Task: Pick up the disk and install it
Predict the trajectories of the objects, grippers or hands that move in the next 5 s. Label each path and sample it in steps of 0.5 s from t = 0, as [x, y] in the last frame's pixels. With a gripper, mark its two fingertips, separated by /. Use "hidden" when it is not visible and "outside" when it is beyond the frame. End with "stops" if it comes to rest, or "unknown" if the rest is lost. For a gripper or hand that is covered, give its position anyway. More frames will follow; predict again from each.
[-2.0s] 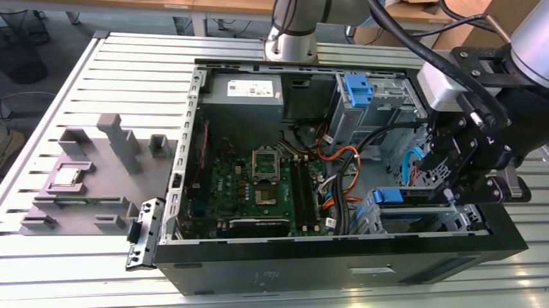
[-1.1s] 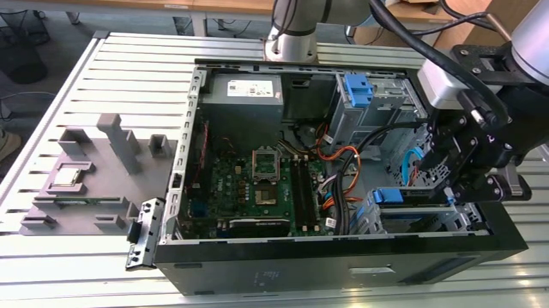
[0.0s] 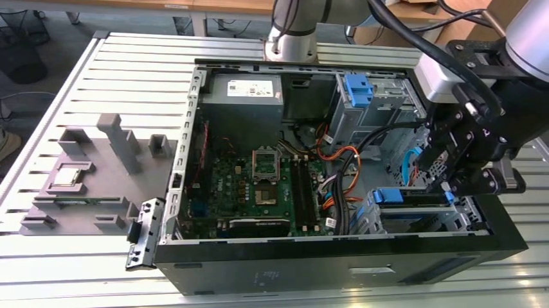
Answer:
gripper: [426, 161]/[437, 189] [425, 158]/[435, 185] [423, 155]/[433, 182] [422, 153]/[432, 179] [420, 149]/[430, 175] [419, 147]/[429, 172] [424, 147]/[433, 172] [425, 148]/[435, 173] [425, 150]/[435, 175] stops

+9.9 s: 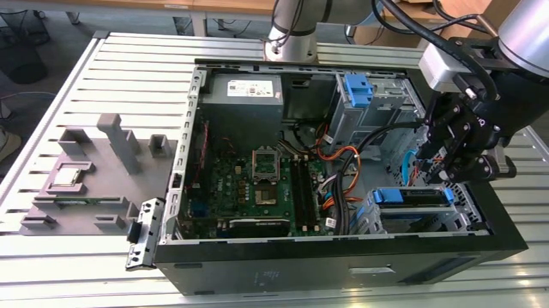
gripper: [426, 156]/[436, 180] [427, 163]/[432, 175] [429, 167]/[431, 170] [429, 167]/[431, 170] [429, 167]/[431, 170] [429, 167]/[431, 171] [431, 170]/[433, 174] [430, 173]/[432, 177] [428, 177]/[429, 181] stops

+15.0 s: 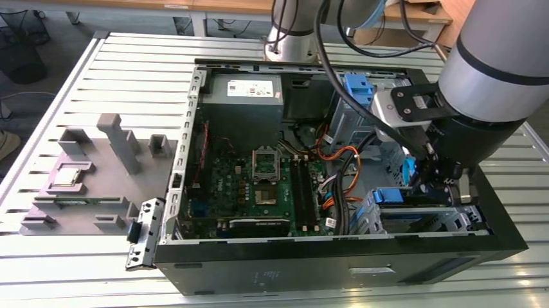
gripper: [421, 186]/[422, 190] [421, 187]/[422, 191] [420, 187]/[422, 191] [420, 187]/[421, 191] [420, 187]/[421, 192] [419, 185]/[422, 194] [421, 182]/[425, 191] [427, 176]/[430, 185] [431, 170]/[435, 179] [432, 170]/[435, 179] [427, 170]/[431, 179]

